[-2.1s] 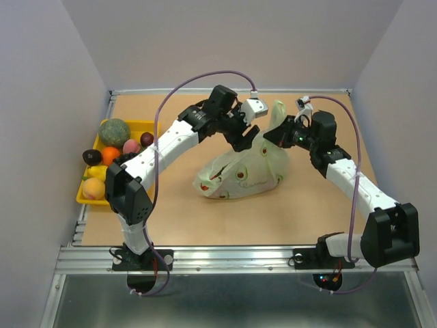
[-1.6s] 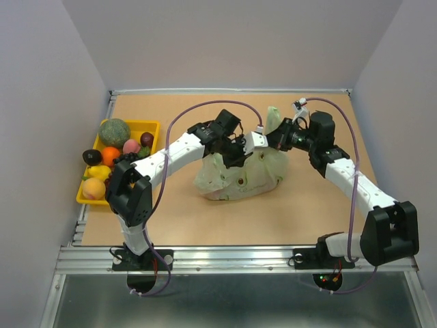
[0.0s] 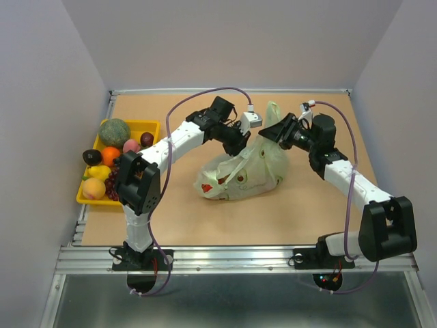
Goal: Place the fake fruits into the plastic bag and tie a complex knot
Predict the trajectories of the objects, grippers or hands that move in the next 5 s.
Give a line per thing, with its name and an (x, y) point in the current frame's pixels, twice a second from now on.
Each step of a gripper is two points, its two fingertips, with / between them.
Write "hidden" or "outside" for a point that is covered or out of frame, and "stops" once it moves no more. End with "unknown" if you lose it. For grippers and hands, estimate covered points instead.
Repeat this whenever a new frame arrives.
robot's left gripper: (247, 157)/(247, 157) (247, 165)/(247, 165) (235, 135)/(238, 144) (251, 144)/(256, 154) (248, 170)/(248, 170) (219, 106)/(227, 124) (191, 161)/(197, 183) (209, 173)/(215, 198) (225, 167)/(225, 167) (242, 155)/(242, 155) (238, 154)/(238, 154)
robot's right gripper: (259, 132)/(263, 136) (261, 134)/(262, 135) (262, 136)/(262, 136) (262, 136)/(262, 136) (261, 138)/(261, 138) (259, 141)/(259, 141) (259, 144)/(259, 144) (260, 146)/(260, 146) (258, 148)/(258, 148) (241, 152)/(241, 152) (241, 162)/(251, 151)

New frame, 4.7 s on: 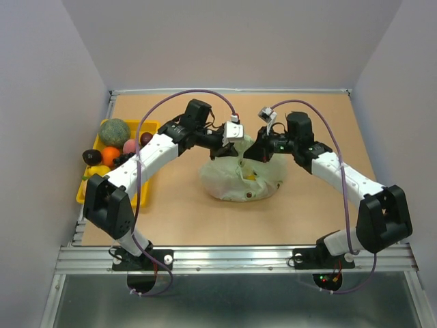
robot's left gripper: (239, 155)/(239, 155) (238, 155)/(238, 155) (242, 162)/(242, 162) (250, 155)/(250, 155) (253, 153)/(253, 153) (246, 150)/(246, 154) (249, 151)/(249, 151) (242, 136)/(243, 144) (227, 123)/(229, 137) (230, 133)/(230, 145) (232, 137)/(232, 137)
robot's right gripper: (242, 155)/(242, 155) (247, 159)/(257, 146) (256, 161)/(256, 161) (253, 164)/(255, 158) (249, 168)/(250, 162) (249, 164)/(249, 164) (248, 166)/(250, 158) (247, 160)/(247, 160) (246, 160)/(246, 160) stops

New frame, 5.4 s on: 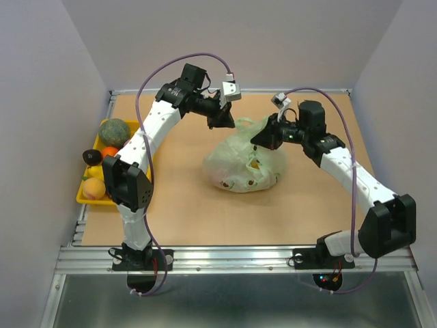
pale green plastic bag with avocado print: (246, 161) (255, 152) (255, 172) (256, 171) (257, 170) (258, 169) (258, 168) (258, 169) (258, 172) (259, 176) (259, 176)
robot's left gripper: (236, 126)/(236, 126) (240, 102)/(240, 102) (243, 169)/(243, 169) (251, 164)/(251, 164) (258, 163)/(258, 163) (261, 160)/(261, 160) (260, 161)/(260, 161) (259, 164)/(259, 164) (267, 163)/(267, 163) (270, 162)/(270, 162) (270, 158)/(270, 158)
robot's right gripper: (250, 140)/(250, 140) (257, 119)/(257, 119) (255, 145)/(255, 145) (253, 144)/(253, 144) (250, 147)/(250, 147) (252, 154)/(265, 149) (294, 129)/(298, 128) (273, 146)/(278, 144) (260, 169)/(266, 164) (249, 160)/(254, 158) (250, 162)/(256, 158)

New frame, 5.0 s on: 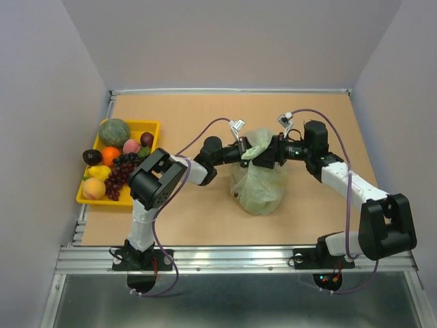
robot's left gripper: (270, 159)/(270, 159) (265, 157)/(265, 157) (263, 162)/(263, 162) (273, 161)/(273, 161) (273, 165)/(273, 165) (273, 166)/(273, 166) (273, 166)/(273, 166) (275, 163)/(275, 163) (275, 164)/(275, 164) (277, 168)/(277, 168) (277, 169)/(277, 169)
robot's right gripper: (250, 162)/(256, 158) (256, 164)/(264, 161) (262, 164)/(264, 163) (251, 170)/(252, 170) (262, 156)/(270, 150) (280, 152)/(283, 151) (272, 166)/(278, 164) (261, 166)/(267, 164) (249, 165)/(254, 163) (258, 162)/(266, 159) (272, 164)/(275, 162)

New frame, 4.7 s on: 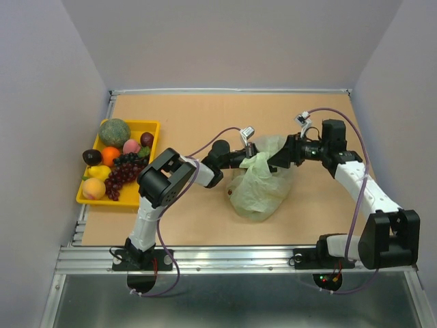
robot's left gripper: (277, 169)/(277, 169) (277, 169)/(277, 169) (277, 169)/(277, 169) (277, 169)/(277, 169) (278, 170)/(278, 170) (277, 170)/(277, 170) (257, 155)/(259, 155) (222, 143)/(226, 151) (241, 155)/(242, 170) (247, 158)/(245, 175) (250, 162)/(250, 162)

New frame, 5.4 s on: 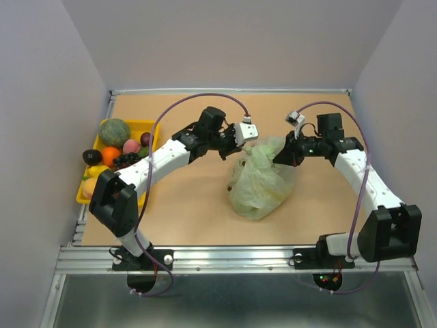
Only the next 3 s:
pale green plastic bag with avocado print: (262, 178) (260, 172) (258, 166) (257, 161) (255, 147) (253, 133) (251, 133)
robot's left gripper: (240, 149)/(240, 149) (218, 142)/(218, 142) (209, 147)/(209, 147) (208, 148)/(208, 148) (210, 123)/(210, 123) (204, 121)/(205, 121) (170, 94)/(190, 104)
robot's right gripper: (275, 161)/(275, 161) (292, 159)/(292, 159) (303, 164)/(303, 164) (302, 164)/(302, 164) (304, 140)/(304, 140) (290, 135)/(292, 135) (305, 112)/(323, 108)

